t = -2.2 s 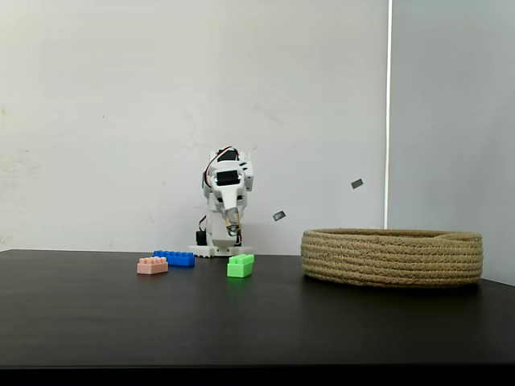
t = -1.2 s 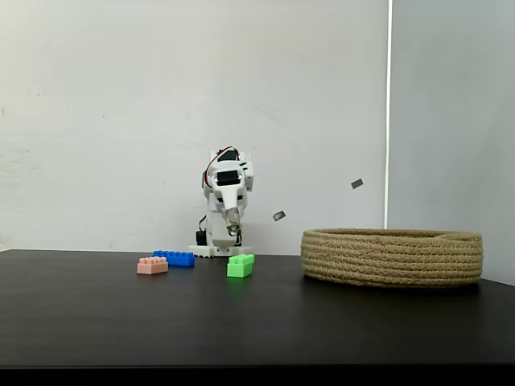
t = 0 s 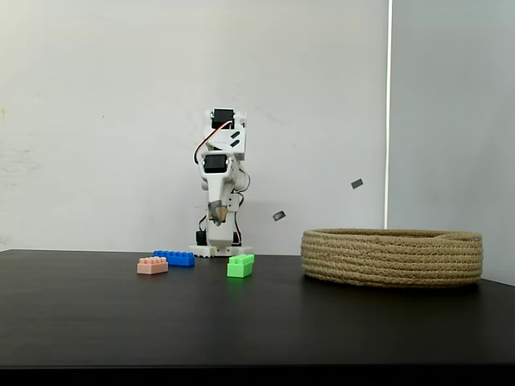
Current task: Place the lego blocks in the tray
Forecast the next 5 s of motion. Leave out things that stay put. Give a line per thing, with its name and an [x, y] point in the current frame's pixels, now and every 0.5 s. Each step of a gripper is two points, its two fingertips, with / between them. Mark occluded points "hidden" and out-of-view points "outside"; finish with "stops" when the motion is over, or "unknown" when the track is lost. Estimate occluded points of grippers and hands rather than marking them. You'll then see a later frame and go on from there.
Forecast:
blue lego block: [174, 258] [174, 258] [174, 258] [174, 258] [174, 258] [176, 258] [177, 231] [226, 212] [308, 210] [370, 210] [351, 220]
gripper: [224, 228]/[211, 228] [187, 232]/[144, 234] [166, 246]/[125, 245] [179, 249]/[135, 249] [184, 262]/[143, 262] [180, 267]/[153, 266] [179, 259]/[169, 259] [242, 167]/[230, 169] [348, 196]/[336, 200] [381, 217]/[342, 231] [357, 228]/[301, 258]

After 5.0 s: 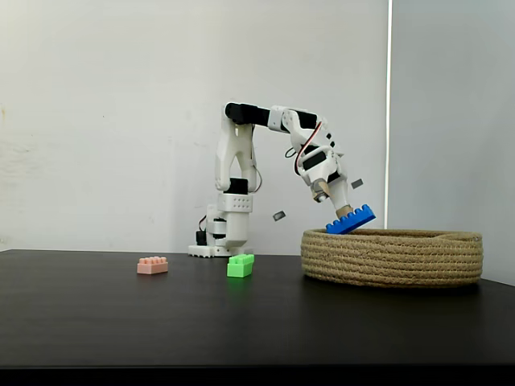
blue lego block: [351, 220] [374, 201] hidden hidden hidden hidden hidden hidden hidden hidden hidden
green lego block: [241, 265] [241, 265] [241, 265] [241, 265] [241, 265] [241, 265] [241, 265] [241, 265] [242, 266] [274, 260] [327, 250]
gripper: [357, 228]/[301, 258] [382, 201]/[334, 246] [382, 171]/[344, 226] [356, 184]/[313, 231] [281, 179]/[218, 197] [222, 224]/[157, 209] [230, 263]/[177, 259] [240, 282]/[194, 285] [249, 297]/[211, 301] [249, 296]/[239, 297] [284, 225]/[271, 224]

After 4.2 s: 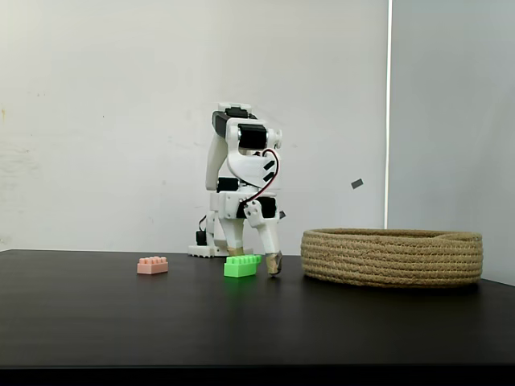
green lego block: [242, 266] [295, 256] [348, 246] [393, 239] [404, 243] stops
gripper: [249, 298]/[220, 301] [249, 279]/[237, 279] [334, 208]/[321, 208] [382, 206]/[344, 213] [320, 212]/[277, 214] [224, 215]/[175, 207] [148, 243]/[90, 232] [138, 271]/[84, 269] [144, 278]/[94, 276] [155, 286]/[108, 289] [164, 289]/[153, 290]

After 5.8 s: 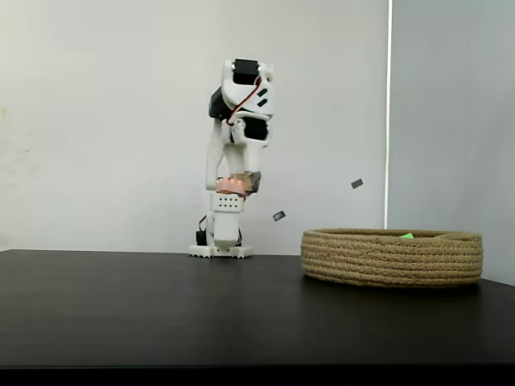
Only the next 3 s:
pink lego block: [232, 187] [320, 188] hidden hidden hidden hidden hidden
gripper: [254, 205]/[242, 204] [353, 186]/[341, 186] [372, 194]/[337, 201] [290, 186]/[289, 186] [251, 231]/[251, 231] [238, 236]/[238, 236] [239, 235]/[239, 235]

